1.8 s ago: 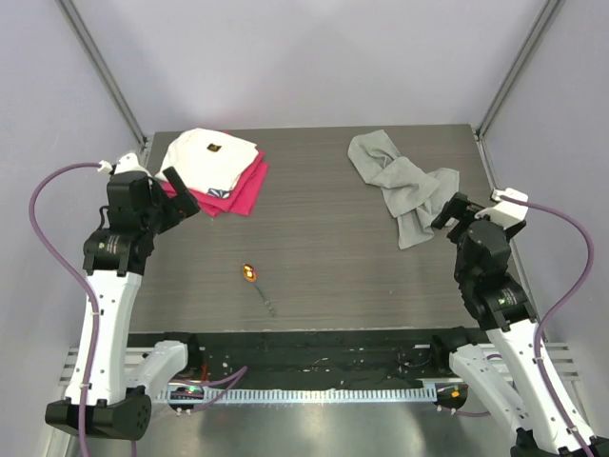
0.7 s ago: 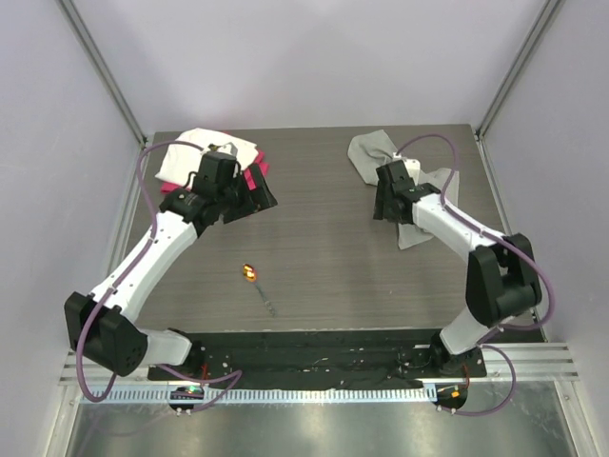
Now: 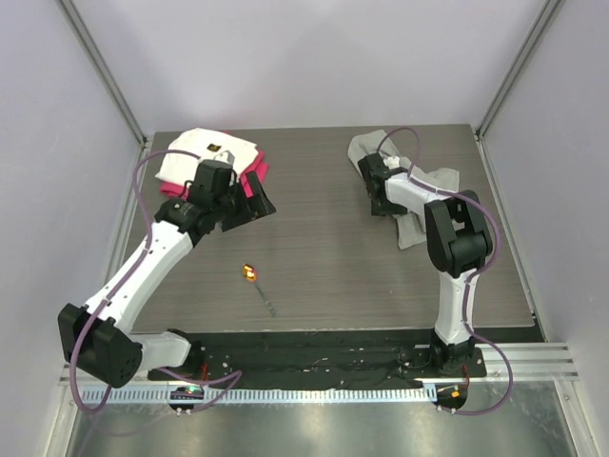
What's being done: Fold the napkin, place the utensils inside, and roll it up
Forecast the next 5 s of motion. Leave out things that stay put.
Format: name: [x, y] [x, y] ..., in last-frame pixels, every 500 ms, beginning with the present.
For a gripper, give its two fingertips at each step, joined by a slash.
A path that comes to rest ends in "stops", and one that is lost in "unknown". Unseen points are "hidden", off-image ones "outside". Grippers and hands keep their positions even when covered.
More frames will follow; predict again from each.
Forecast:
grey cloth napkin: [404, 188] [403, 189] [379, 209] [359, 226] [359, 226] [359, 225] [359, 225] [359, 224] [359, 223] [359, 221] [357, 208]
robot's left gripper: [247, 219]/[274, 208] [243, 223]/[270, 212] [237, 239]/[265, 228] [270, 247]/[292, 240] [301, 259]/[316, 254] [314, 257]/[321, 255] [316, 253]/[319, 251] [310, 247]/[319, 244] [308, 243]/[316, 240] [318, 242]/[319, 242] [302, 242]/[303, 242]
robot's right gripper: [387, 214]/[403, 213] [395, 214]/[398, 213] [333, 229]/[337, 228] [349, 241]/[369, 243] [375, 257]/[393, 264] [373, 261]/[390, 268] [373, 275]/[391, 281] [372, 264]/[390, 269] [373, 262]/[391, 267] [381, 255]/[386, 257] [397, 232]/[397, 232]

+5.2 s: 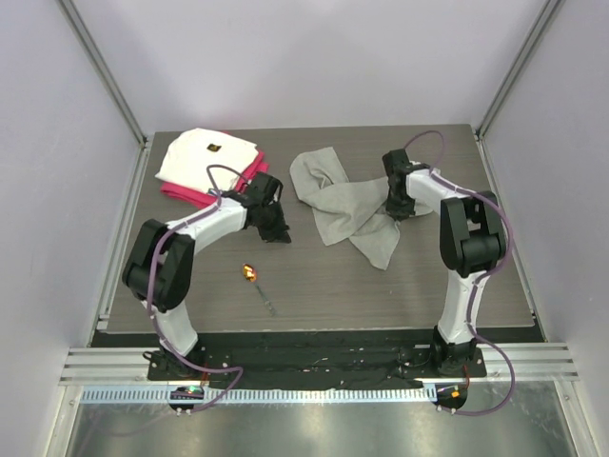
grey cloth napkin: [357, 203] [367, 200] [367, 200] [367, 200] [367, 200] [367, 200] [367, 200] [354, 196] [341, 200] [352, 248] [354, 256]
robot's left gripper: [290, 241]/[290, 241] [300, 242]/[319, 240] [311, 242]/[330, 245] [313, 243]/[330, 248] [313, 243]/[330, 248] [318, 240]/[336, 244] [328, 239]/[328, 239] [287, 196]/[287, 196] [250, 128]/[250, 128] [243, 244]/[243, 244] [241, 257]/[241, 257]
robot's right gripper: [397, 219]/[399, 220] [388, 238]/[407, 243] [378, 262]/[397, 267] [373, 263]/[391, 268] [375, 263]/[384, 266] [376, 264]/[379, 264] [378, 264]/[378, 264] [419, 231]/[419, 231] [471, 195]/[471, 195] [430, 234]/[453, 240] [385, 202]/[404, 207]

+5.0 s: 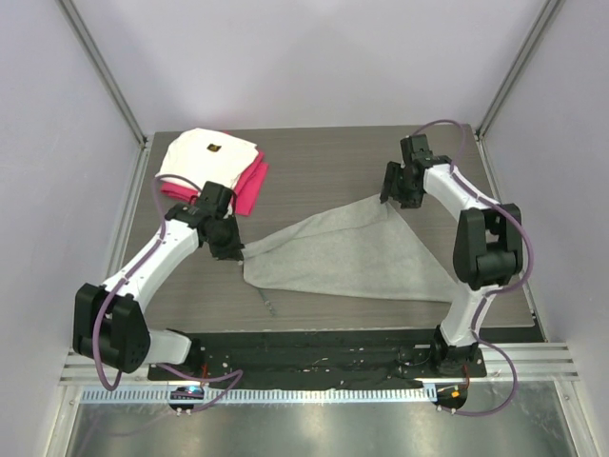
grey cloth napkin: [354, 256] [354, 256] [354, 256] [354, 256] [360, 224] [361, 176] [360, 167] [363, 220] [362, 227] stops
robot's left gripper: [241, 257]/[241, 257] [241, 257]/[241, 257] [242, 255]/[242, 255] [242, 254]/[242, 254] [246, 224]/[246, 224] [244, 125]/[244, 125] [210, 126]/[210, 126] [268, 126]/[268, 126] [270, 156]/[292, 140] [221, 153]/[251, 140] [173, 230]/[205, 213]
robot's right gripper: [383, 202]/[402, 207] [376, 204]/[392, 207] [374, 213]/[384, 215] [372, 213]/[388, 216] [384, 202]/[384, 202] [454, 114]/[454, 114] [537, 113]/[537, 113] [475, 120]/[475, 120] [424, 155]/[451, 163] [369, 161]/[394, 163] [279, 275]/[297, 265]

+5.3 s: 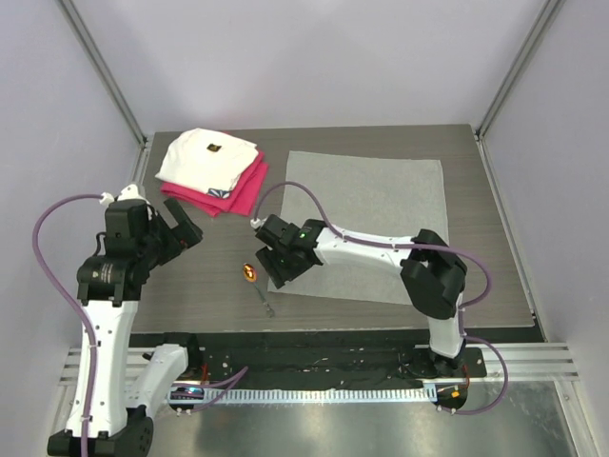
grey cloth napkin: [362, 228] [362, 228] [362, 228] [362, 228] [359, 232] [360, 233] [371, 223] [378, 214] [383, 208] stops
robot's left gripper: [168, 249]/[200, 230] [171, 258]/[203, 239] [180, 256]/[210, 236] [180, 255]/[209, 234] [180, 255]/[209, 234] [187, 247]/[214, 226] [207, 231]/[230, 212] [212, 212]/[235, 194] [215, 209]/[237, 191] stops
robot's right gripper: [278, 284]/[294, 273] [258, 287]/[272, 276] [265, 287]/[277, 279] [268, 289]/[276, 283] [269, 294]/[269, 293] [280, 258]/[280, 258] [365, 185]/[365, 185] [389, 167]/[389, 167] [409, 162]/[409, 162] [419, 162]/[419, 162] [420, 165]/[420, 165]

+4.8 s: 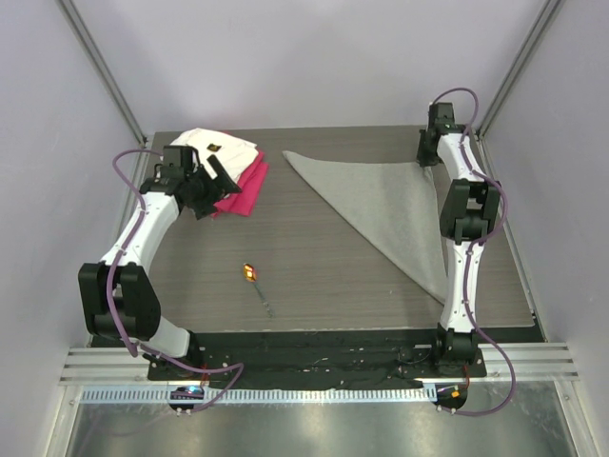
metal spoon with gold bowl: [258, 289] [258, 289] [258, 289] [258, 289] [258, 289] [270, 275] [312, 225] [342, 203] [351, 206] [353, 208] [356, 211]
robot's left gripper: [218, 208]/[240, 190] [217, 210]/[240, 191] [197, 235]/[223, 214] [183, 276]/[210, 252] [180, 286]/[208, 262] [180, 288]/[208, 264] [191, 267]/[217, 244] [208, 236]/[232, 214] [219, 222]/[241, 202] [223, 214]/[245, 194] [238, 198]/[258, 178]
robot's right gripper: [422, 165]/[422, 165] [409, 164]/[425, 166] [390, 140]/[415, 142] [274, 280]/[293, 267] [255, 292]/[270, 279] [259, 285]/[259, 285] [310, 233]/[310, 233] [345, 198]/[345, 198] [349, 203]/[349, 203] [351, 207]/[351, 207] [353, 211]/[355, 209]

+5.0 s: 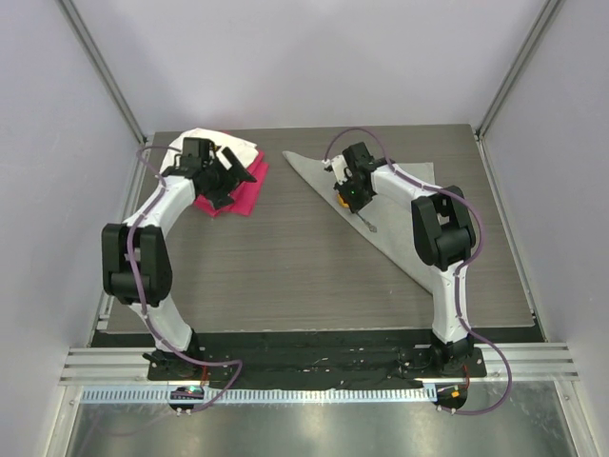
metal spoon with gold bowl: [356, 211] [354, 213] [354, 213] [354, 213] [354, 213] [347, 215] [343, 215] [343, 215] [343, 215] hidden hidden
robot's left gripper: [236, 200]/[256, 180] [270, 179]/[284, 161] [281, 166]/[291, 152] [287, 165]/[292, 157] [289, 162]/[289, 162] [277, 161]/[277, 161] [295, 165]/[295, 165] [357, 206]/[357, 206] [366, 229]/[366, 229] [366, 235]/[368, 235] [364, 225]/[387, 226]
robot's right gripper: [354, 211]/[355, 210] [344, 207]/[359, 198] [340, 188]/[357, 181] [342, 194]/[360, 190] [344, 194]/[361, 190] [343, 201]/[360, 199] [360, 203]/[380, 205] [380, 209]/[400, 213] [386, 222]/[406, 227] [386, 229]/[406, 235] [414, 223]/[433, 241]

